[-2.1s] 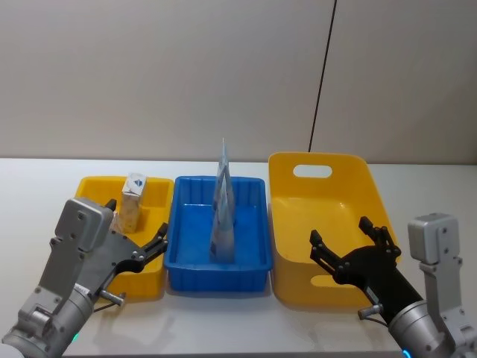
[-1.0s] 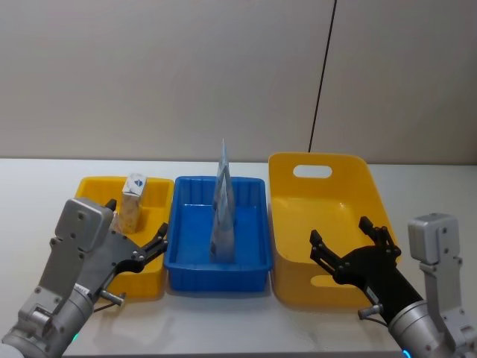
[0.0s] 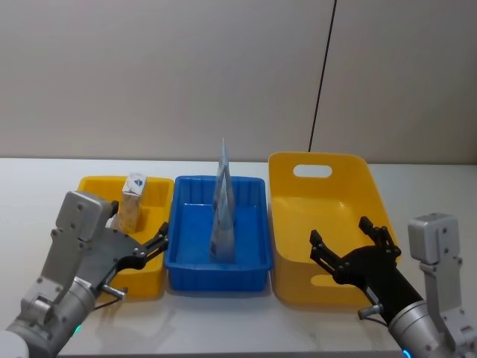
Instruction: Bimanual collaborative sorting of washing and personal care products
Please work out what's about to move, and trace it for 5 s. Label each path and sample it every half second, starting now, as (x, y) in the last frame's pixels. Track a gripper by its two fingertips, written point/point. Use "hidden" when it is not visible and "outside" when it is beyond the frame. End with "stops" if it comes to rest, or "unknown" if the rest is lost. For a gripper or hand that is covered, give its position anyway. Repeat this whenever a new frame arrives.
robot's left gripper: (118, 204)/(165, 226) (108, 206)/(155, 223) (97, 214)/(144, 227) (93, 219)/(139, 229) (85, 229)/(131, 238) (75, 232)/(120, 239) (74, 231)/(118, 237) (76, 230)/(119, 235) (85, 227)/(119, 231) (97, 227)/(115, 230) (98, 221)/(115, 223)

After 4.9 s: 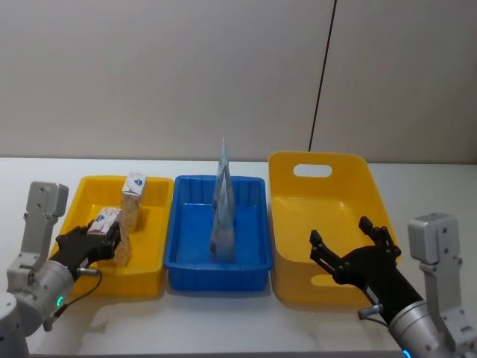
white soap box with red pattern: (110, 237) (104, 209) (103, 172) (114, 176) (126, 180) (171, 210) (213, 241) (231, 262) (235, 275) (216, 277) (208, 276)
robot's left gripper: (98, 224)/(115, 226) (93, 193)/(111, 198) (91, 153)/(109, 162) (99, 143)/(115, 158) (116, 156)/(129, 177) (157, 182)/(165, 207) (215, 218)/(219, 243) (236, 238)/(238, 260) (234, 249)/(236, 272) (215, 250)/(217, 273) (207, 250)/(209, 273)

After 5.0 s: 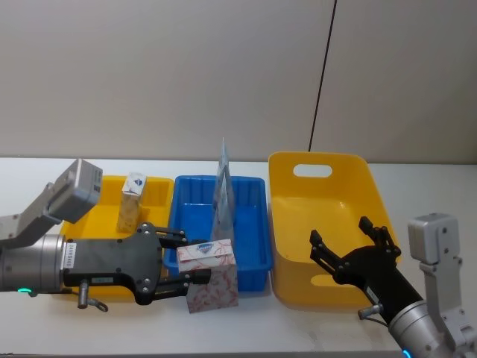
robot's right gripper: (313, 234)/(360, 219) (309, 228)/(356, 213) (295, 223)/(336, 203) (276, 232)/(310, 204) (260, 254)/(284, 217) (260, 280)/(270, 235) (260, 290)/(263, 239) (247, 294)/(247, 239) (231, 294)/(231, 238) (212, 298)/(211, 242) (193, 296)/(193, 248)

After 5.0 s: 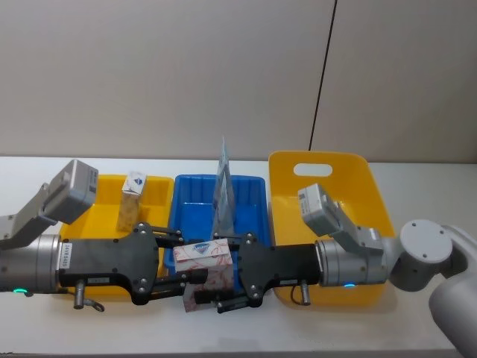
white soap box with red pattern: (204, 274) (205, 270) (206, 266) (224, 271) (254, 269) (281, 244) (307, 213) (333, 189) (356, 169) (356, 160) (336, 154)
robot's left gripper: (204, 249)/(206, 274) (204, 248)/(206, 272) (204, 240)/(208, 285) (202, 234)/(207, 292) stops
robot's right gripper: (193, 296)/(193, 248) (187, 281)/(188, 258) (190, 278)/(190, 257) (206, 287)/(207, 265) (237, 284)/(239, 263) (265, 255)/(270, 237) (291, 223)/(299, 208) (321, 192)/(332, 182) (340, 173)/(353, 167) (341, 165)/(355, 162) (323, 160)/(337, 157)

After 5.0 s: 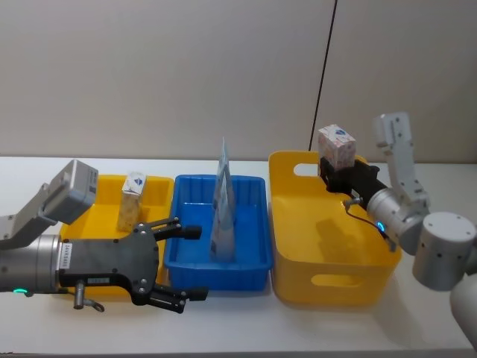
white soap box with red pattern: (336, 154) (326, 152) (322, 155) (310, 210) (306, 216) (297, 225) stops
robot's right gripper: (323, 160)/(337, 157) (314, 158)/(328, 156) (310, 161)/(325, 158) (295, 155)/(327, 150) (282, 148)/(322, 143) (275, 161)/(316, 155) (266, 189)/(308, 180) (252, 211)/(294, 200) (236, 224)/(278, 211) (220, 223)/(262, 208) (206, 218)/(247, 202)

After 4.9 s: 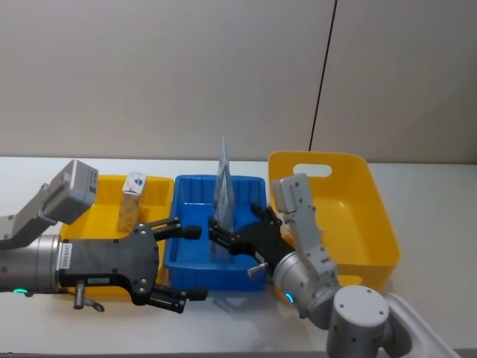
white soap box with red pattern: (298, 227) (298, 227) (298, 227) (298, 227) (298, 227) hidden hidden (298, 227) (298, 227) (298, 227) (307, 220)
light blue refill pouch: (223, 222) (223, 222) (223, 221) (224, 221) (224, 218) (227, 196) (259, 168) (309, 145) (342, 141) (344, 153) (342, 177)
robot's right gripper: (208, 219)/(249, 204) (200, 215)/(241, 200) (203, 206)/(235, 195) (214, 199)/(227, 195) (225, 192)/(226, 191) (228, 163)/(230, 162) (267, 124)/(269, 124) (326, 104)/(327, 104) (357, 109)/(359, 108) (355, 123)/(357, 122) (331, 137)/(341, 134)

